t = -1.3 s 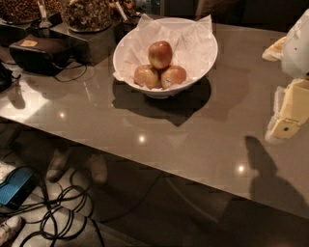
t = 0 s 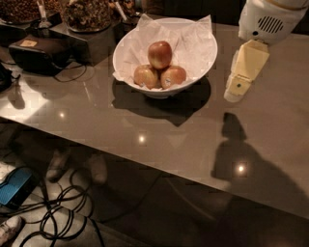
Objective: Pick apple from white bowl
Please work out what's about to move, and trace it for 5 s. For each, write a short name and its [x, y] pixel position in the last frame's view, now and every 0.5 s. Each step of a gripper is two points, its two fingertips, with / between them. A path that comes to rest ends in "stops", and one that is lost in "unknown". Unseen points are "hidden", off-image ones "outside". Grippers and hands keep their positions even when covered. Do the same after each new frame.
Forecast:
robot gripper with yellow fingers: [232, 98]/[245, 32] [214, 86]/[229, 23] [188, 66]/[205, 10] [168, 60]/[184, 8] [166, 59]/[183, 9] [161, 57]/[177, 12] [158, 55]/[173, 14] [157, 54]/[170, 17] [155, 55]/[168, 21] [153, 58]/[166, 25] [152, 61]/[165, 29]

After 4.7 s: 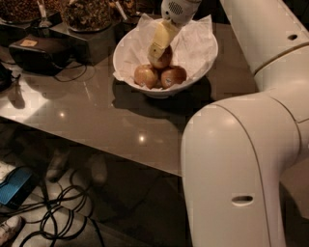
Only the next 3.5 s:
red apple: [160, 55] [160, 55] [159, 55] [158, 54] [155, 52] [156, 45] [153, 37] [152, 32]
robot gripper with yellow fingers: [152, 59]/[166, 26] [153, 62]/[165, 31] [153, 64]/[163, 36] [153, 65]/[162, 41] [150, 65]/[158, 45] [150, 58]/[159, 38] [147, 51]/[156, 30] [146, 46]/[155, 25]

